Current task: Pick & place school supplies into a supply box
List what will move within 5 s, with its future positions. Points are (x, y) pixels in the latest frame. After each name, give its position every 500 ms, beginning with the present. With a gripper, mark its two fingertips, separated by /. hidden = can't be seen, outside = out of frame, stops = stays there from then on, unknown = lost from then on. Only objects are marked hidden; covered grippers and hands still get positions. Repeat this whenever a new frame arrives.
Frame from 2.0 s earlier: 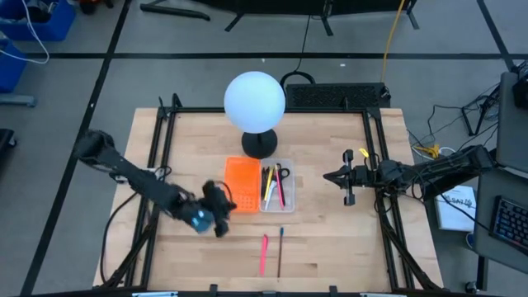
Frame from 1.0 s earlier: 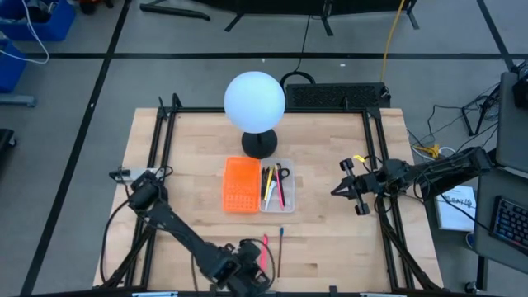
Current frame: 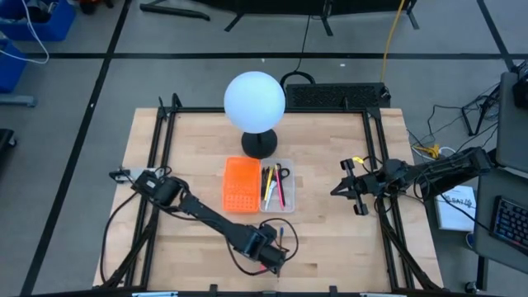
pink pen: (264, 255) (264, 254) (265, 252) (273, 237) (282, 191) (271, 183) (270, 184) stops
robot's left gripper: (261, 250)/(269, 257) (258, 253)/(264, 258) (259, 255)/(260, 256) (275, 243)/(276, 244) (279, 189)/(281, 189) (269, 182)/(270, 183) (273, 178)/(279, 179) (245, 161)/(247, 163) (237, 177)/(237, 177) (211, 167)/(211, 167) (211, 174)/(211, 174)
robot's right gripper: (331, 193)/(331, 193) (331, 193)/(331, 193) (331, 193)/(331, 193) (331, 193)/(331, 193) (330, 194)/(330, 194) (329, 194)/(329, 194) (329, 194)/(329, 194) (326, 186)/(326, 186) (324, 182)/(324, 182) (325, 181)/(325, 181) (326, 177)/(326, 177)

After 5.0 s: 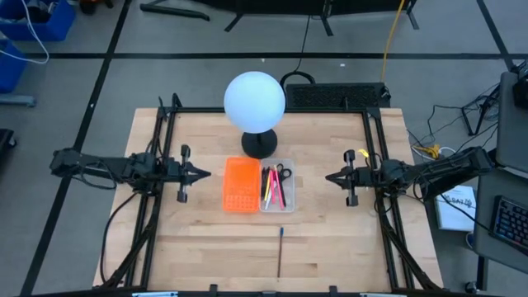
brown pencil with blue eraser: (280, 252) (280, 252) (280, 252) (280, 252) (280, 252) (280, 252) (280, 252) (280, 252) (281, 252) (290, 252) (273, 229)
robot's right gripper: (326, 177)/(326, 177) (323, 179)/(323, 179) (322, 167)/(322, 167) (307, 168)/(307, 168) (268, 201)/(268, 201) (276, 226)/(276, 226) (273, 226)/(277, 224) (277, 232)/(286, 228) (279, 234)/(286, 232) (280, 233)/(281, 233) (266, 205)/(266, 205)

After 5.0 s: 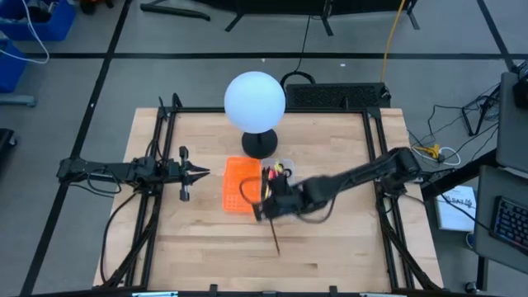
brown pencil with blue eraser: (273, 229) (274, 189) (276, 183) stops
robot's right gripper: (266, 205)/(266, 205) (264, 160)/(265, 160) (265, 159)/(266, 159) (266, 162)/(267, 162) (264, 161)/(269, 159) (262, 164)/(266, 159) (282, 167)/(282, 167) (314, 172)/(314, 172) (328, 170)/(328, 170) (328, 164)/(328, 164) (324, 174)/(324, 174)

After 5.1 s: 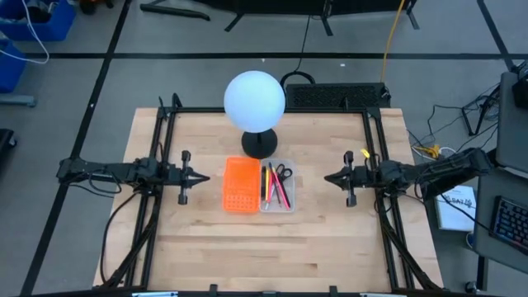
robot's left gripper: (210, 178)/(210, 178) (209, 179)/(209, 179) (211, 173)/(211, 173) (211, 174)/(211, 174) (211, 177)/(211, 177) (211, 168)/(211, 168) stops
robot's right gripper: (324, 178)/(324, 178) (325, 170)/(325, 170) (324, 174)/(324, 174) (337, 174)/(337, 174) (333, 176)/(333, 176) (334, 162)/(334, 162) stops

